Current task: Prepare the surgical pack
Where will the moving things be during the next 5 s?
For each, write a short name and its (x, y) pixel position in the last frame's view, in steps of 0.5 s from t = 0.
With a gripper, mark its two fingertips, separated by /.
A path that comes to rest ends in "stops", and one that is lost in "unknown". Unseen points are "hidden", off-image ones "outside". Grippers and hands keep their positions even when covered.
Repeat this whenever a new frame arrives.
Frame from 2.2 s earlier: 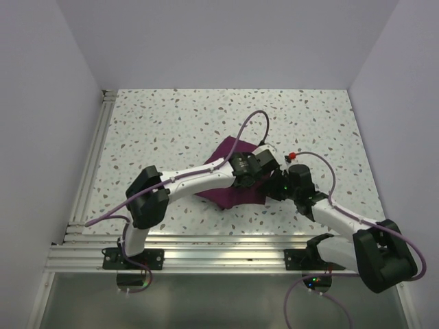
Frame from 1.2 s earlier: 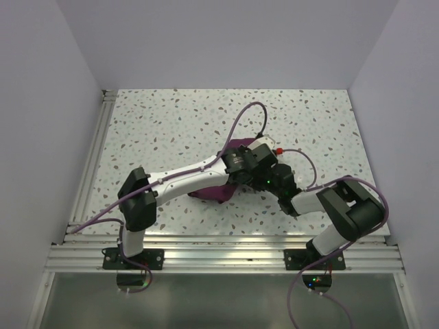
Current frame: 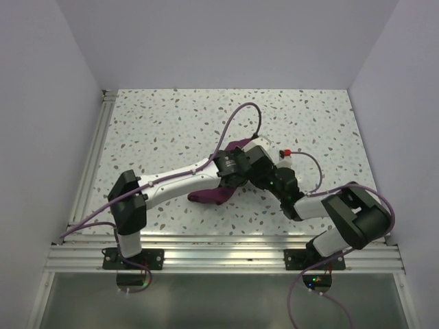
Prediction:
purple cloth-wrapped pack: (229, 172) (237, 179) (241, 180) (240, 184) stops
robot's left gripper: (234, 167)/(235, 167) (248, 177)/(249, 177) (255, 181)/(256, 181) (258, 190)/(259, 191) (257, 194)/(259, 196) (252, 193)/(264, 201) (248, 199)/(263, 211) (235, 205)/(248, 218) (231, 208)/(243, 223) (228, 193)/(245, 207) (201, 153)/(218, 157)
robot's right gripper: (245, 172)/(247, 173) (249, 183)/(251, 184) (253, 189)/(255, 190) (271, 192)/(273, 193) (289, 188)/(299, 197) (276, 176)/(293, 189) (266, 178)/(283, 189) (265, 173)/(279, 180) (266, 165)/(286, 172) (276, 160)/(295, 169) (289, 179)/(289, 179)

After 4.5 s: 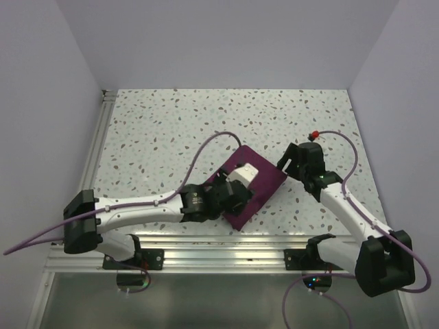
purple cloth-wrapped pack: (240, 186) (240, 186) (240, 186) (240, 187) (239, 189) (239, 186) (241, 169) (244, 161) stops
robot's left gripper: (224, 186)/(241, 198) (202, 151)/(219, 154) (223, 145)/(234, 149) (223, 147)/(234, 151) (197, 162)/(209, 166) (210, 171)/(221, 175) (213, 156)/(223, 159) (201, 150)/(214, 152) (190, 158)/(202, 161) (200, 165)/(212, 169) (189, 171)/(202, 174)
robot's right gripper: (278, 163)/(294, 171) (289, 183)/(289, 183) (279, 189)/(279, 189) (279, 187)/(279, 187) (276, 204)/(276, 204) (265, 198)/(265, 198) (264, 185)/(264, 185) (268, 174)/(268, 175) (268, 189)/(268, 189) (255, 191)/(255, 191) (264, 203)/(264, 203)

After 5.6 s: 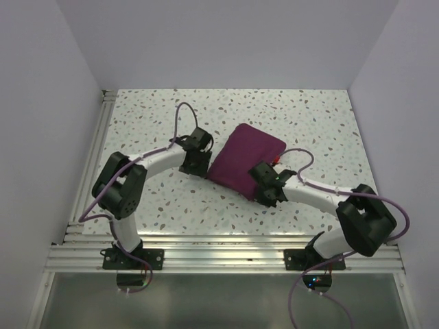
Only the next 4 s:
purple cloth-wrapped pack: (245, 161) (246, 160) (246, 161) (245, 161) (245, 161) (249, 158) (252, 156) stops
robot's left gripper: (191, 173)/(203, 176) (198, 173)/(210, 176) (183, 160)/(196, 162) (229, 164)/(238, 166) (247, 170)/(250, 171) (248, 189)/(250, 190) (237, 179)/(243, 182) (180, 162)/(203, 164) (164, 180)/(187, 181)
robot's right gripper: (260, 203)/(260, 203) (252, 200)/(252, 200) (264, 190)/(265, 190) (259, 149)/(259, 149) (244, 137)/(244, 137) (251, 133)/(251, 133) (261, 108)/(262, 110) (282, 131)/(299, 136) (289, 171)/(308, 175)

